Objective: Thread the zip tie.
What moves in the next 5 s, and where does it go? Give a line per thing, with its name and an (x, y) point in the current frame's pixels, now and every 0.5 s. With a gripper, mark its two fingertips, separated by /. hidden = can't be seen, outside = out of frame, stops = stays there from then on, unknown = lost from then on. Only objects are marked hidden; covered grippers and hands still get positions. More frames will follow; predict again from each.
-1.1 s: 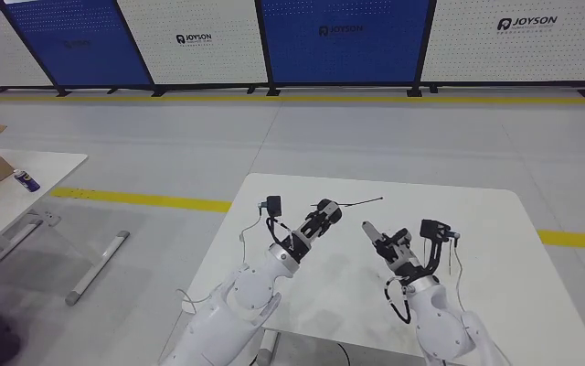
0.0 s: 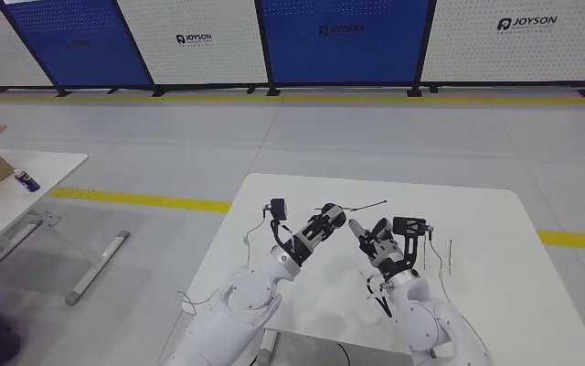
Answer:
black zip tie: (352, 209) (356, 213) (358, 216) (359, 218) (355, 219) (352, 220) (351, 220) (348, 221) (345, 219) (332, 210) (318, 204)
robot's left gripper: (341, 206)/(341, 205) (346, 210)/(346, 210) (348, 213)/(348, 213) (348, 215)/(348, 215) (349, 218)/(349, 218) (349, 216)/(349, 216) (351, 216)/(351, 216) (352, 217)/(352, 217) (352, 218)/(352, 218) (337, 204)/(337, 204) (318, 200)/(318, 200)
robot's right gripper: (347, 222)/(379, 224) (348, 222)/(367, 221) (350, 221)/(365, 220) (351, 221)/(363, 220) (354, 221)/(359, 221) (356, 222)/(356, 222) (354, 224)/(354, 224) (353, 227)/(354, 227) (355, 228)/(355, 228) (380, 214)/(406, 220) (471, 210)/(475, 229)

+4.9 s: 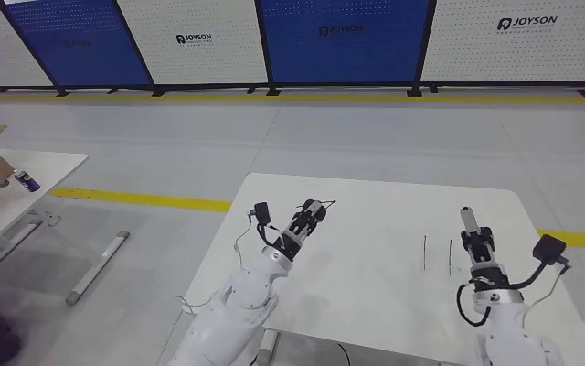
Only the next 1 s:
black zip tie: (318, 204) (316, 203) (292, 199)
robot's left gripper: (320, 200)/(320, 200) (318, 200)/(318, 200) (294, 197)/(294, 196)
robot's right gripper: (464, 209)/(472, 228) (470, 210)/(475, 229) (505, 214)/(494, 238)

